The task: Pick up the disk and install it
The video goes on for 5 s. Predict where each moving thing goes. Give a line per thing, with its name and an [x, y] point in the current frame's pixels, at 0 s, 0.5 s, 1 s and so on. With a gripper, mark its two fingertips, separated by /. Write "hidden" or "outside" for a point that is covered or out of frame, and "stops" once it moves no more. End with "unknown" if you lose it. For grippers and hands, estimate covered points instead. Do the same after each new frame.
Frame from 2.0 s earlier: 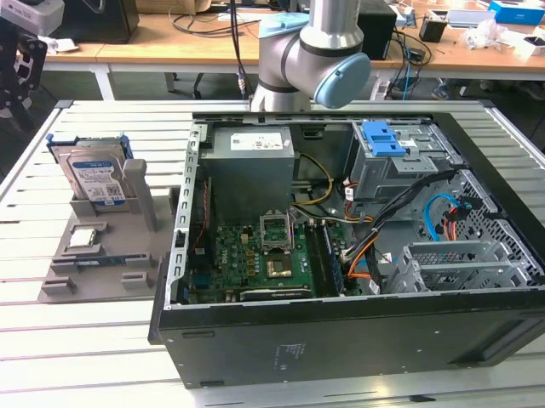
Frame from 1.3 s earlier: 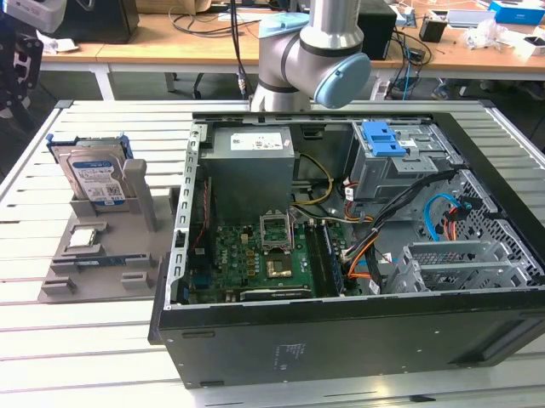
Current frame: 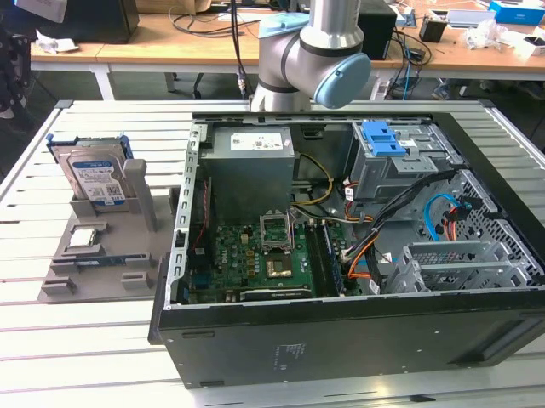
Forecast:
gripper: [23, 130]/[23, 130] [23, 130]/[23, 130] [23, 130]/[23, 131] [24, 128]/[21, 133] [29, 119]/[15, 140] [39, 113]/[24, 134] [44, 110]/[30, 131] [49, 107]/[36, 127] [52, 106]/[40, 125] [54, 106]/[43, 126] [57, 108]/[46, 128]

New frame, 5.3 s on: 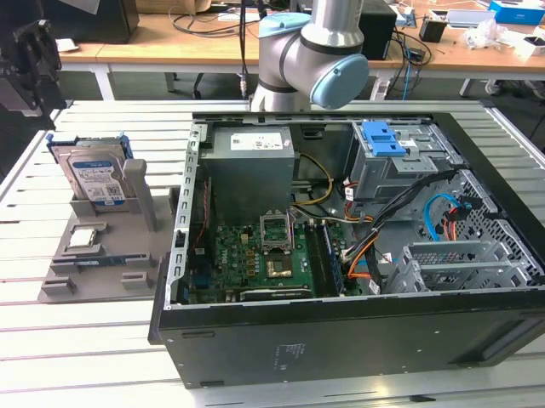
gripper: [58, 110]/[48, 129] [64, 116]/[54, 135] [67, 120]/[58, 139] [69, 119]/[61, 138] [72, 122]/[64, 141] [75, 128]/[68, 146] [77, 129]/[69, 148] [78, 133]/[71, 151] [80, 138]/[74, 157] [83, 144]/[76, 163] [85, 149]/[79, 167]

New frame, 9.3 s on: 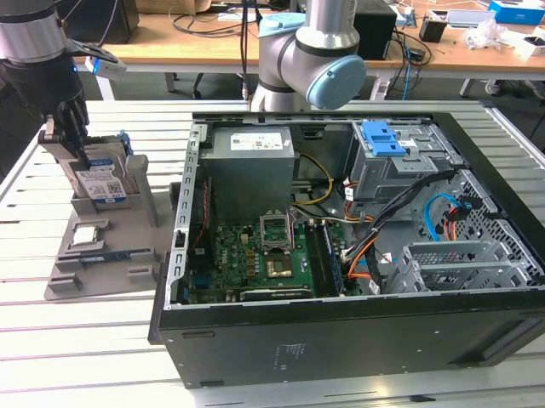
hard disk in blue caddy: [99, 173] [98, 170] [96, 167] [95, 163] [93, 158] [90, 152] [88, 146] [86, 139] [82, 131] [80, 124] [78, 117]
gripper: [86, 157]/[82, 168] [85, 155]/[81, 166] [84, 153]/[80, 164] [82, 148]/[78, 159] [79, 141]/[75, 152] [76, 135]/[72, 146] [74, 128]/[69, 139] [71, 121]/[66, 132] [67, 113]/[63, 124] [64, 106]/[59, 117] [62, 100]/[57, 110]

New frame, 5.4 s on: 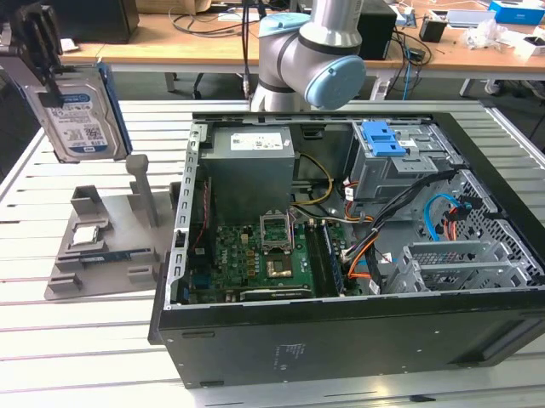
hard disk in blue caddy: [76, 112] [73, 106] [71, 100] [69, 94] [66, 88] [63, 81] [61, 74] [59, 68] [56, 60] [53, 52] [49, 44]
gripper: [59, 94]/[54, 104] [56, 87]/[51, 98] [53, 79]/[47, 90] [50, 74]/[44, 84] [47, 67]/[42, 78] [44, 59]/[38, 69] [41, 53]/[35, 63] [38, 47]/[32, 57] [34, 37]/[27, 47] [30, 28]/[23, 38] [26, 18]/[18, 27]

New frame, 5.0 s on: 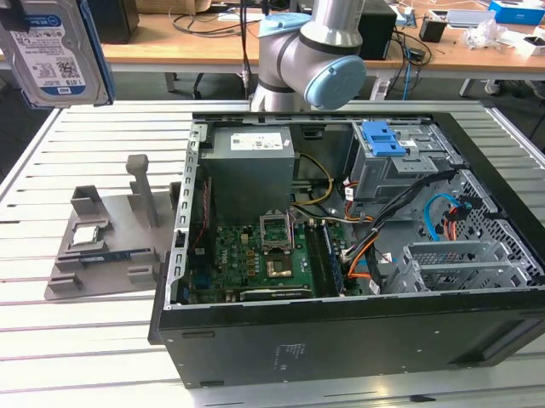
hard disk in blue caddy: [49, 44] [46, 33] [41, 21] [41, 19] [44, 19] [50, 19] [62, 19] [75, 18] [88, 18] [107, 18] [118, 18]
gripper: [26, 18]/[18, 27] [21, 6]/[13, 15] outside/[7, 2] outside/[6, 1] outside/[9, 1] outside/[19, 1] outside/[33, 1] outside/[47, 1] outside/[63, 1] outside/[83, 2] outside/[103, 2]

